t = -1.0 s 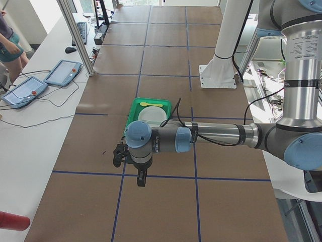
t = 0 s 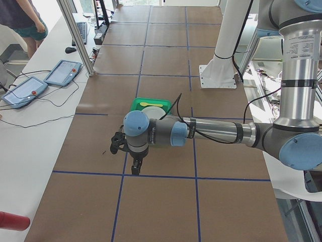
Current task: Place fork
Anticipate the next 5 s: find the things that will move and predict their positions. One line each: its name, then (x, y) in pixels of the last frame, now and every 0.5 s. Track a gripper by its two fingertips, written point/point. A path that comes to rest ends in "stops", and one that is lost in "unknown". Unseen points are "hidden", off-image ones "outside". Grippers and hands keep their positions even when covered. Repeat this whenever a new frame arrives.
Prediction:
pale green plastic fork: hidden (152, 122) (152, 122) (152, 122) (152, 122) (152, 122) (152, 121) (153, 120) (153, 119) (149, 125) (149, 129)
black robot gripper: (135, 174)/(136, 171) (140, 135)/(141, 132) (144, 128)/(145, 124) (148, 124)/(148, 121) (150, 125)/(150, 122) (150, 126)/(151, 123) (151, 125)/(151, 122) (151, 122)/(151, 120) (151, 120)/(151, 118) (148, 127)/(148, 125) (147, 131)/(148, 128)

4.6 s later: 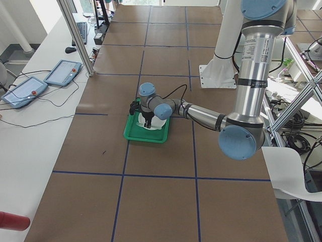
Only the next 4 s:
pale green plastic fork: (149, 126) (149, 129) (150, 132) (150, 135) (150, 135) (150, 135) hidden hidden hidden
black robot gripper: (147, 128)/(148, 126) (147, 131)/(148, 128) (147, 134)/(148, 131) (145, 140)/(145, 137) (136, 155)/(136, 152) (131, 169)/(132, 165) (137, 180)/(138, 176) (142, 190)/(143, 186) (140, 189)/(141, 185)

